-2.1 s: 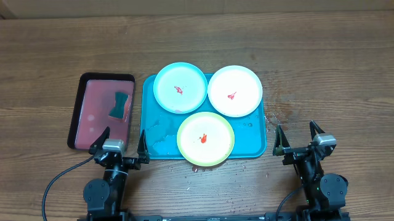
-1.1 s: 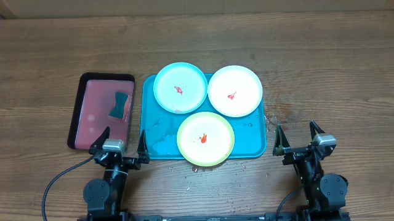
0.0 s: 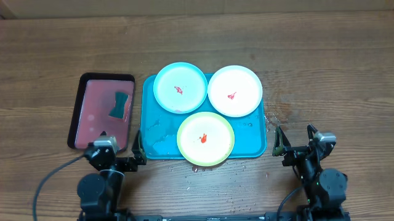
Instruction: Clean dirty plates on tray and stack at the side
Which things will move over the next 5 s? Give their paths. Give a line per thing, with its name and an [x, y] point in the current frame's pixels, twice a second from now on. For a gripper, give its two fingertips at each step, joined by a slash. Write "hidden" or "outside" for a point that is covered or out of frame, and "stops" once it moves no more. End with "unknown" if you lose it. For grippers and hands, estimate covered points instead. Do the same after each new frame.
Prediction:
green and pink sponge: [119, 106] [119, 106] [119, 106] hidden hidden hidden hidden hidden [113, 103] [104, 102] [110, 98]
robot's left gripper: [107, 133]/[139, 132] [103, 130]/[136, 124] [105, 122]/[136, 115] [95, 92]/[126, 92] [115, 100]/[130, 101] [115, 106]/[128, 107] [118, 107]/[121, 108] [122, 110]/[122, 110] [109, 101]/[110, 101] [100, 104]/[100, 104] [115, 100]/[115, 100]
robot's right gripper: [278, 128]/[309, 126] [269, 117]/[300, 117] [255, 106]/[282, 108] [254, 106]/[280, 107] [255, 105]/[279, 106] [255, 105]/[279, 106] [255, 105]/[278, 106] [254, 109]/[278, 109] [241, 120]/[264, 117] stops

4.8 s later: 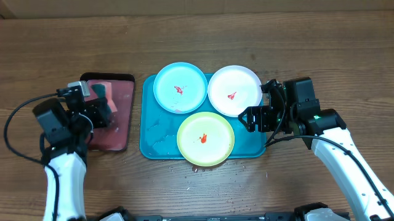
yellow-green plate: [206, 139] [206, 139] [206, 139] [205, 139] [205, 139] [204, 139] [205, 139] [205, 138] [207, 133] [212, 120] [215, 110]
green and pink sponge: [105, 98] [117, 99] [117, 99] [146, 110] [176, 121] [205, 132] [206, 134] [203, 125] [183, 117] [140, 110] [110, 109]
robot's left gripper: [106, 100]/[106, 100] [117, 101]/[117, 101] [118, 102]/[118, 102] [116, 120]/[116, 120] [153, 112]/[153, 112] [199, 132]/[199, 132] [202, 140]/[202, 141] [191, 127]/[192, 127] [191, 103]/[191, 103] [127, 95]/[128, 95] [109, 109]/[109, 109]
robot's right gripper: [240, 119]/[263, 116] [232, 125]/[254, 120] [230, 133]/[251, 129] [232, 139]/[245, 137] [232, 143]/[239, 142] [232, 141]/[234, 141] [232, 141]/[234, 141] [233, 141]/[234, 141] [233, 142]/[234, 142] [237, 128]/[237, 128] [244, 103]/[244, 103]

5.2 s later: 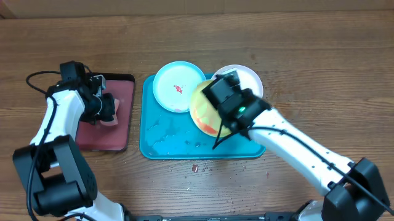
yellow-green plate: [215, 109] [213, 97] [212, 85] [212, 82] [210, 80] [242, 77] [299, 72] [302, 86] [294, 101] stops
green and pink sponge: [109, 112] [113, 113] [117, 113] [117, 113] [117, 114] [117, 115] [117, 115] stops
robot's left gripper: [110, 112]/[110, 112] [112, 111]/[119, 111] [103, 104]/[124, 104] [114, 108]/[130, 108] [115, 109]/[126, 109] [110, 119]/[130, 119] [119, 126]/[125, 126] [108, 125]/[129, 124] [103, 120]/[131, 116] stops
robot's right gripper: [241, 100]/[241, 100] [232, 92]/[232, 92] [234, 87]/[234, 87] [235, 85]/[235, 85] [233, 85]/[233, 85] [266, 77]/[266, 77] [325, 93]/[325, 93] [329, 104]/[329, 104] [320, 117]/[320, 117] [303, 100]/[319, 112] [234, 80]/[251, 78]

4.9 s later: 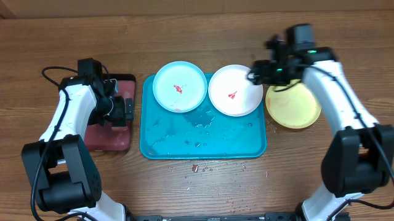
light blue plate: [180, 87] [180, 87] [180, 87] [179, 97] [176, 114] [176, 118] [177, 119] [179, 120] stops
green and pink sponge: [120, 116] [120, 116] [120, 116] [120, 116] [120, 116] [120, 116] [120, 115] [118, 114] [112, 110] [107, 107] [108, 109]
robot's left gripper: [103, 120]/[131, 116] [104, 121]/[132, 116] [104, 121]/[132, 116] [104, 121]/[132, 116] [104, 121]/[132, 116] [109, 113]/[128, 108] [115, 115]/[127, 112] [122, 118]/[122, 118] [105, 97]/[106, 97] [101, 108]/[101, 108] [109, 109]/[109, 109]
robot's right gripper: [247, 79]/[264, 79] [202, 98]/[218, 100] [199, 104]/[209, 107] [201, 112]/[205, 114] [208, 121]/[208, 121] [208, 120]/[208, 120] [209, 120]/[209, 120] stops

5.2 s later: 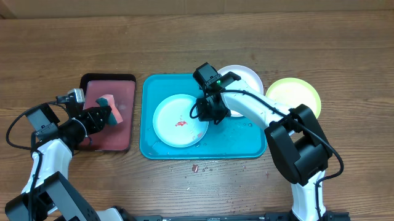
light blue plate: [181, 121] [181, 121] [181, 121] [182, 121] [182, 121] [183, 120] [182, 119] [191, 100] [190, 85] [185, 75] [188, 76]
green and pink sponge: [109, 110] [115, 114] [171, 106] [191, 125] [162, 114] [141, 107] [119, 109] [118, 115] stops
robot's left gripper: [110, 109]/[110, 109] [115, 112]/[115, 112] [168, 103]/[168, 103] [191, 121]/[191, 121] [163, 113]/[163, 113] [144, 104]/[144, 104] [114, 106]/[114, 106] [114, 116]/[123, 114] [109, 117]/[128, 114] stops
robot's right gripper: [211, 118]/[211, 118] [212, 118]/[212, 118] [212, 118]/[212, 118] [212, 118]/[212, 118] [212, 118]/[212, 118] [212, 118]/[215, 118] [212, 116]/[212, 116] [222, 89]/[222, 89] [210, 85]/[210, 85] [211, 76]/[211, 76] [213, 82]/[213, 82]

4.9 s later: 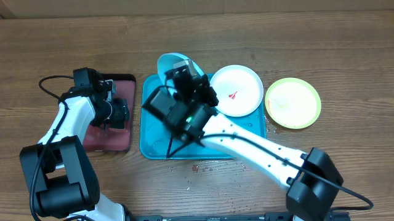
light blue plate: [182, 77] [210, 73] [269, 65] [296, 86] [294, 101] stops
white plate: [235, 91] [235, 91] [235, 91] [235, 91] [235, 91] [235, 91] [235, 91] [235, 91] [230, 93] [207, 104] [187, 113]
robot's left gripper: [109, 117]/[128, 113] [108, 109]/[126, 106] [111, 110]/[129, 108] [122, 110]/[122, 110] [110, 125]/[132, 122] [123, 126]/[123, 126] [106, 124]/[134, 120] [106, 125]/[134, 121] [106, 125]/[134, 121] [106, 125]/[133, 121] [117, 122]/[128, 119]
robot's right gripper: [209, 80]/[209, 80] [245, 79]/[245, 79] [302, 82]/[302, 82] [324, 109]/[324, 109] [319, 108]/[324, 114] [292, 98]/[300, 103] [260, 100]/[270, 103] [255, 111]/[265, 115] [255, 114]/[259, 117] [231, 111]/[231, 111] [220, 115]/[220, 115]

